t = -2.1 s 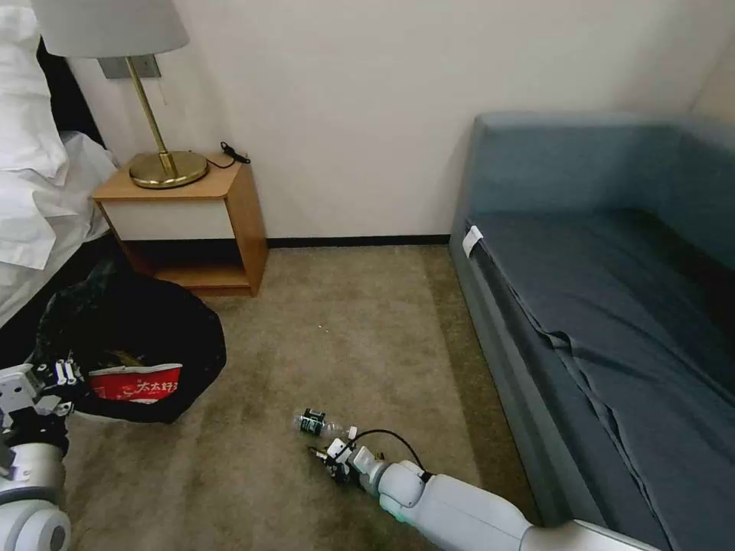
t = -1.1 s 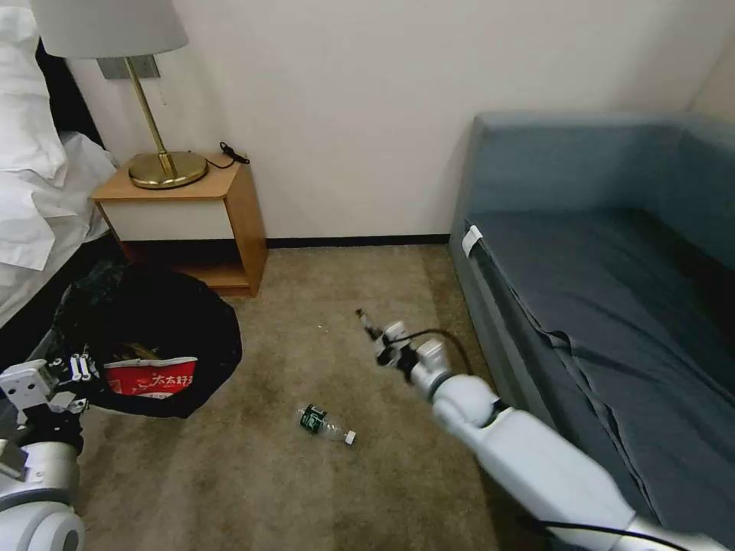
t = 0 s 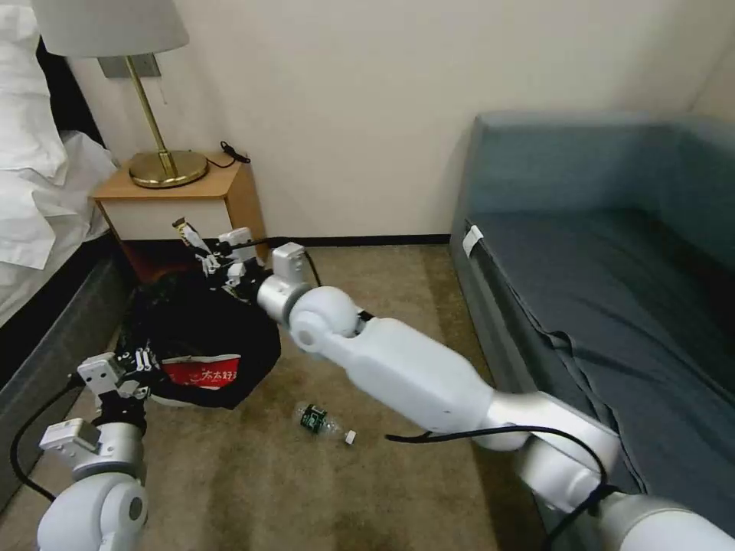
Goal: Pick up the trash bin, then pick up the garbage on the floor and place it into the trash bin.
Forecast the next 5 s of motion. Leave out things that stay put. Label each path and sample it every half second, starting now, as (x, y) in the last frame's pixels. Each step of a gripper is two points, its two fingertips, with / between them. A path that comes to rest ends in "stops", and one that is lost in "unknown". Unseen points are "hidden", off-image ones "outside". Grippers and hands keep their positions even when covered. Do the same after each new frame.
white trash bin with black liner: (199, 341) (192, 339) (191, 337) (184, 338) (175, 339) (170, 341) (175, 340) (182, 336) stops
small dark snack wrapper: (187, 232) (184, 266) (178, 315) (173, 340) (168, 345) (163, 348) (165, 347) (169, 344) (165, 340) stops
red and white food packet: (200, 371) (195, 368) (193, 367) (187, 367) (178, 368) (174, 371) (177, 370) stops
robot's left gripper: (143, 333)/(146, 332) (137, 327)/(139, 327) (137, 329)/(140, 328) (125, 329)/(129, 328) (116, 336)/(119, 335) (111, 334)/(115, 333) (115, 332)/(118, 331) (122, 328)/(125, 327) (120, 324)/(123, 323) stops
robot's right gripper: (192, 249)/(192, 249) (185, 286)/(185, 286) (195, 305)/(174, 313) (231, 302)/(186, 325) (339, 303)/(305, 326) (370, 383)/(341, 410) (341, 408)/(312, 439) (341, 415)/(319, 449) (333, 415)/(315, 451) (329, 424)/(316, 449) (320, 429)/(315, 438)

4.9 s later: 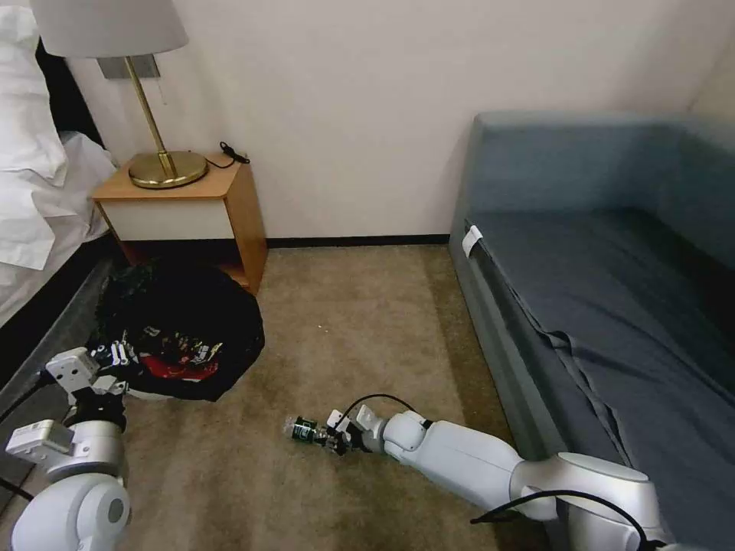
white trash bin with black liner: (179, 332) (178, 331) (177, 331) (178, 330) (183, 329) (181, 330) (181, 334) (183, 343) (191, 348) stops
small dark snack wrapper: (162, 340) (162, 340) (161, 340) (162, 339) (168, 337) (166, 338) (165, 341) (170, 348) (197, 349) (205, 347) (213, 346)
clear plastic bottle with green label: (314, 433) (322, 372) (330, 311) (308, 264) (188, 279) (171, 308) (177, 325) hidden hidden hidden hidden
red and white food packet: (179, 365) (178, 365) (177, 364) (178, 364) (182, 363) (181, 363) (181, 366) (191, 368) (209, 363) hidden hidden
robot's left gripper: (118, 324)/(121, 323) (107, 325)/(110, 324) (110, 323)/(113, 322) (118, 323)/(121, 322) (122, 321)/(125, 320) (121, 323)/(124, 322) (119, 326)/(122, 325) (127, 339)/(129, 338) (147, 339)/(148, 337) (155, 352)/(155, 350) (149, 370)/(156, 359)
robot's right gripper: (323, 430)/(317, 441) (312, 401)/(308, 407) (342, 327)/(336, 333) (323, 255)/(317, 261) (204, 294)/(196, 301) (195, 319)/(184, 329) (205, 313)/(172, 343) (218, 282)/(171, 316) (247, 290)/(204, 321) (245, 301)/(202, 331) (243, 306)/(200, 336)

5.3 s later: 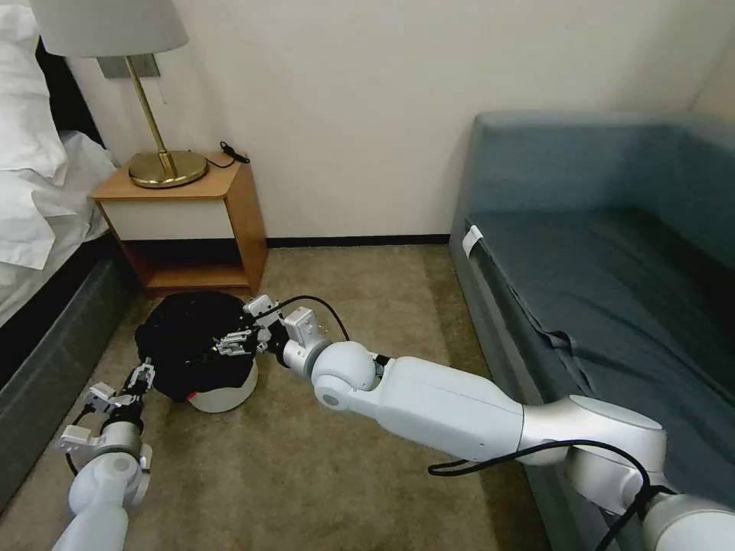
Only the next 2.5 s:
robot's left gripper: (136, 375)/(151, 354) (104, 364)/(142, 342) (104, 348)/(153, 337) (125, 325)/(177, 321) stops
robot's right gripper: (253, 303)/(210, 331) (275, 281)/(231, 302) (338, 295)/(296, 301) (395, 305)/(354, 306) stops

